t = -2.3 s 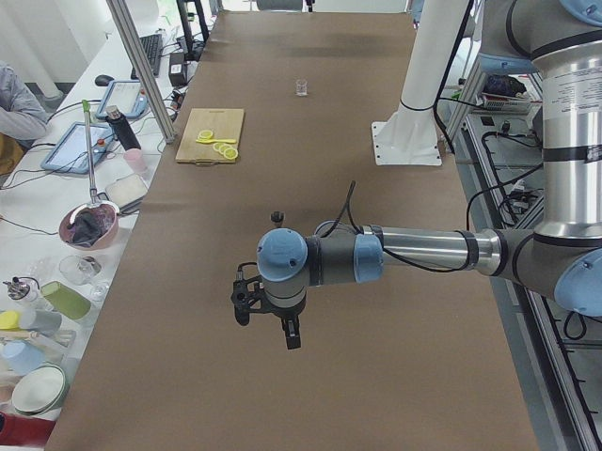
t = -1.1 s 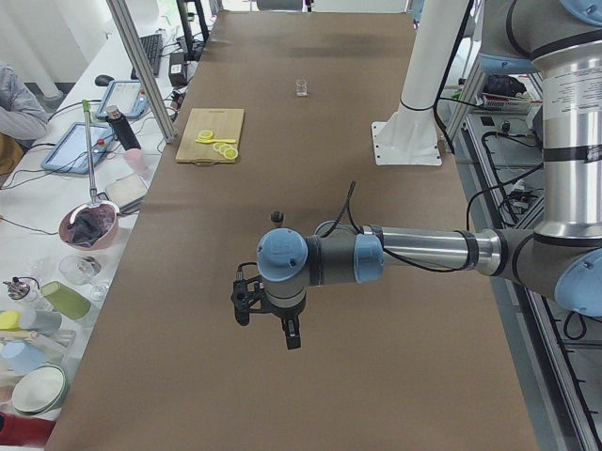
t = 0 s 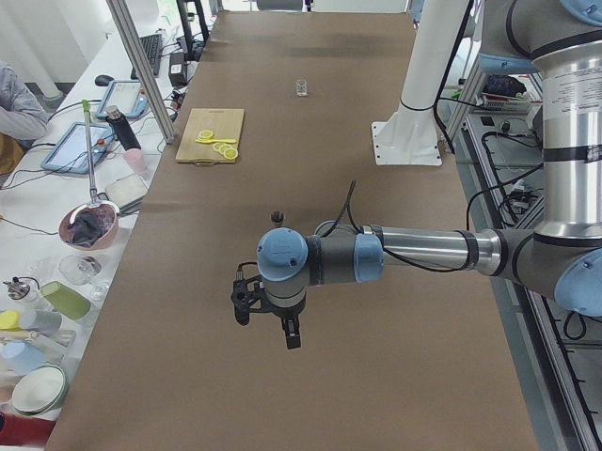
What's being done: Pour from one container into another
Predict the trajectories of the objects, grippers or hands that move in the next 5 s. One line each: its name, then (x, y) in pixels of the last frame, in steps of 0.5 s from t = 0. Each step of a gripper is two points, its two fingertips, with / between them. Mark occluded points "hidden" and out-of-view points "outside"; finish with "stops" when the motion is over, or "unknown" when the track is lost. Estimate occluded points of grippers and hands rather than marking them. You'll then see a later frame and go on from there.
robot's right gripper: (311, 16)/(313, 8) (311, 16)/(313, 8) (311, 16)/(313, 8) (311, 16)/(313, 9) (311, 16)/(313, 9) (311, 16)/(313, 9) (311, 16)/(313, 9) (311, 16)/(313, 9) (309, 16)/(311, 9) (305, 16)/(306, 9) (301, 22)/(300, 16)

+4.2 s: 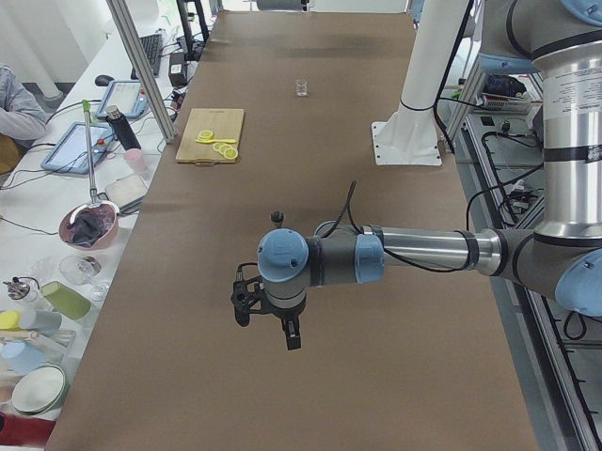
robot's left gripper: (292, 341)/(287, 304) (292, 341)/(287, 304) (292, 340)/(287, 304) (294, 341)/(289, 305) (295, 341)/(290, 305) (296, 341)/(290, 305) (296, 342)/(290, 305) (300, 333)/(295, 297) (306, 324)/(300, 288) (307, 321)/(301, 285) (301, 308)/(297, 272)
robot's right gripper: (307, 16)/(309, 8) (302, 20)/(303, 13) (298, 21)/(296, 16) (291, 26)/(284, 21) (299, 33)/(288, 29) (307, 35)/(293, 32) (298, 34)/(284, 31) (292, 38)/(278, 36) (284, 51)/(268, 50) (285, 57)/(268, 56) (291, 66)/(274, 65)

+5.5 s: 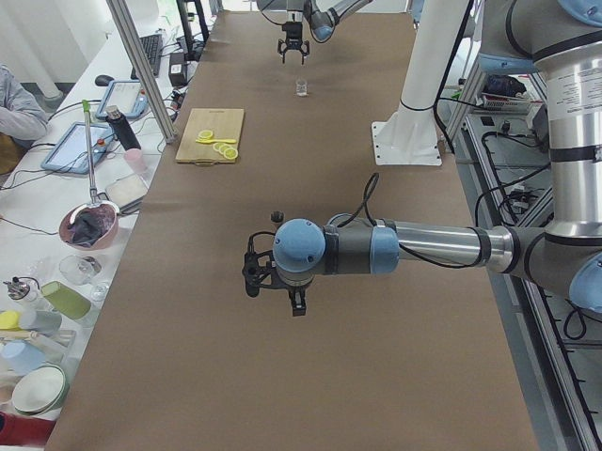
robot's left gripper: (296, 304)/(293, 268) (286, 291)/(286, 256) (278, 272)/(286, 239) (282, 254)/(296, 226) (279, 245)/(299, 226) (280, 224)/(298, 208) (285, 217)/(302, 202) (287, 218)/(300, 201) (289, 222)/(297, 202) (291, 230)/(295, 206) (289, 233)/(292, 210)
robot's right gripper: (304, 69)/(286, 68) (310, 72)/(293, 71) (311, 75)/(294, 74) (309, 79)/(292, 79) (306, 86)/(289, 85) (309, 90)/(291, 89) (310, 91)/(292, 90) (309, 92)/(292, 91) stops

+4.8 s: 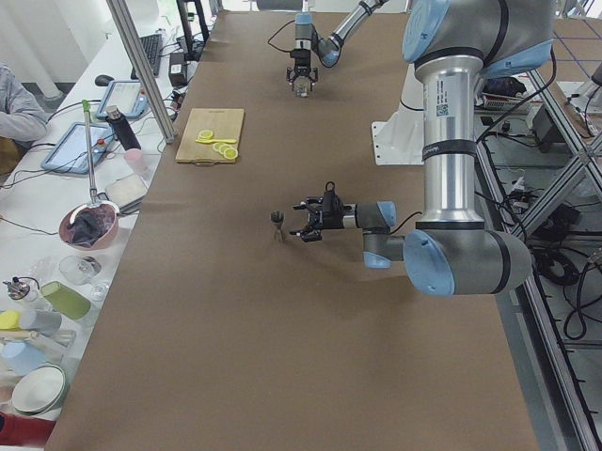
small clear glass cup: (301, 87) (301, 87) (301, 87) (301, 87) (301, 87) (300, 85) (297, 79) (291, 69) (286, 60) (286, 53) (286, 45)
steel jigger: (278, 226) (278, 226) (278, 226) (278, 226) (278, 224) (277, 219) (278, 201) (281, 169) (284, 138) (283, 119) (283, 100)
robot's left gripper: (290, 231)/(293, 208) (289, 235)/(292, 214) (287, 235)/(289, 214) (276, 235)/(278, 215) (270, 236)/(271, 217) (269, 229)/(270, 218) (271, 209)/(272, 204) (275, 173)/(276, 169) (277, 143)/(279, 139) (279, 110)/(282, 109) (279, 98)/(281, 97)
robot's right gripper: (312, 95)/(295, 95) (312, 95)/(295, 95) (312, 95)/(295, 94) (311, 95)/(296, 95) (310, 96)/(297, 96) (307, 96)/(298, 96) (303, 90)/(294, 89) (299, 82)/(289, 82) (290, 70)/(281, 70) (290, 60)/(280, 60) (292, 53)/(282, 52)

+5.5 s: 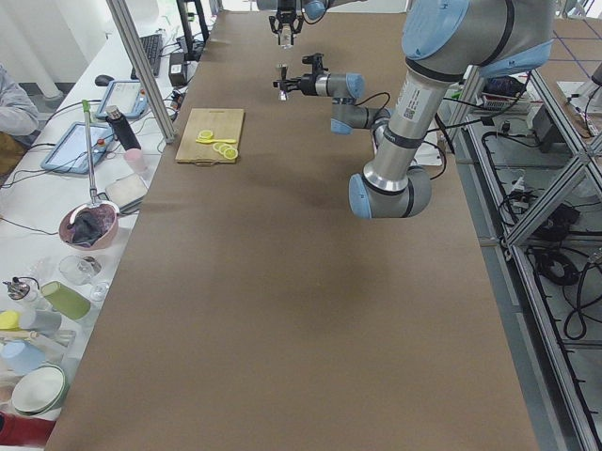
small clear glass cup: (286, 39) (287, 40) (287, 40) (282, 40) (277, 40) (272, 40) (269, 43) (265, 45) (265, 47) (266, 49) (267, 52)
steel jigger: (282, 82) (278, 83) (274, 84) (273, 85) stops
robot's left gripper: (274, 85)/(277, 84) (267, 86)/(270, 85) (266, 86)/(269, 85) (265, 88)/(268, 87) stops
robot's right gripper: (292, 49)/(282, 49) (292, 52)/(281, 53) (294, 51)/(283, 52) (290, 49)/(279, 50) (284, 49)/(273, 49) (279, 51)/(267, 50) (276, 52)/(264, 52) (273, 57)/(262, 57) (274, 55)/(262, 55) (275, 59)/(263, 60) (276, 60)/(264, 61)

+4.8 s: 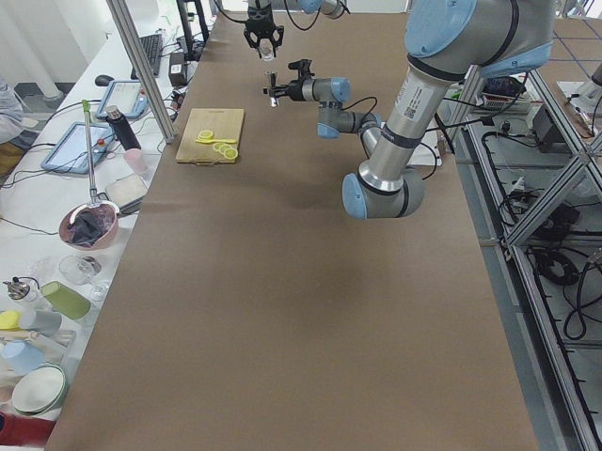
small clear glass cup: (266, 51) (268, 54) (270, 58) (271, 59) (272, 60) (272, 61) (272, 61) (273, 61) (269, 59) (265, 56) (262, 47)

